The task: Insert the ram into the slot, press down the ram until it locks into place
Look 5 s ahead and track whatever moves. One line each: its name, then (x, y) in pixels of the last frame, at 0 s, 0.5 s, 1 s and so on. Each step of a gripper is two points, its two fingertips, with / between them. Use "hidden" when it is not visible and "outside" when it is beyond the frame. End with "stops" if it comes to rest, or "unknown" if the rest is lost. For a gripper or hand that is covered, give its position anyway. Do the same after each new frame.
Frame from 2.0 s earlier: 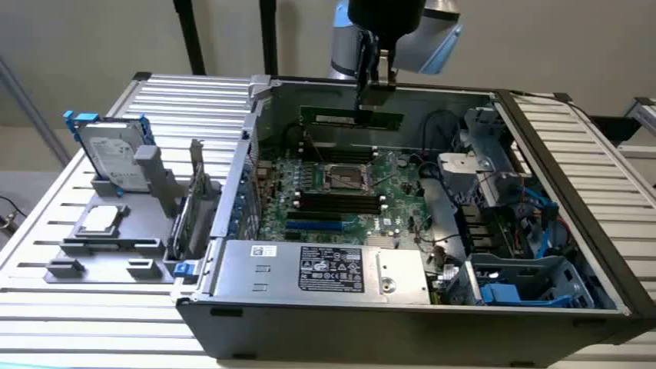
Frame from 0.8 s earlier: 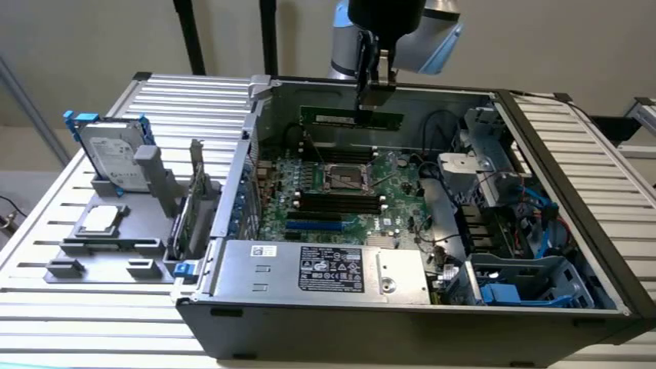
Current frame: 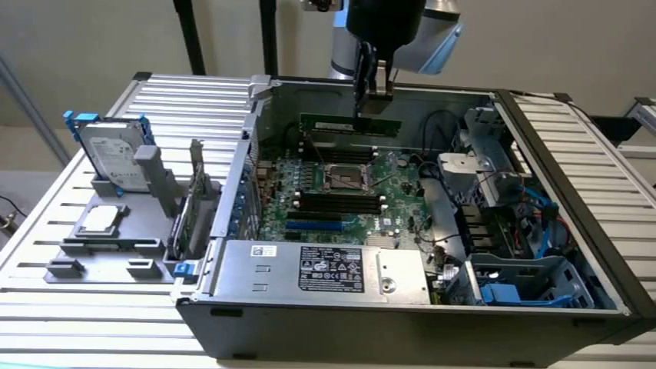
green RAM stick: (350, 125) (348, 130) (345, 135) (344, 140) (343, 145) (343, 150) (342, 155) (342, 159) (341, 163) stops
gripper: (363, 119)/(363, 121) (360, 124)/(360, 126) (357, 129)/(357, 131) (356, 134)/(356, 136) (355, 139)/(355, 141) (353, 144)/(354, 146) (352, 149)/(353, 151) (351, 153)/(352, 155) (351, 158)/(351, 160) stops

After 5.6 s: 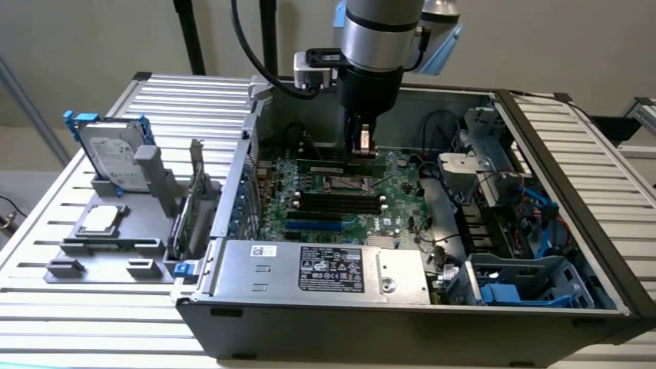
green RAM stick: (341, 168) (341, 170) (341, 172) (341, 175) (341, 179) (341, 182) (341, 185) (341, 187) stops
gripper: (349, 163)/(350, 164) (349, 164)/(350, 165) (349, 166)/(350, 168) (349, 170)/(349, 172) (348, 174)/(348, 176) (349, 178)/(349, 180) (349, 180)/(350, 182) (349, 182)/(349, 183) (349, 183)/(349, 185) stops

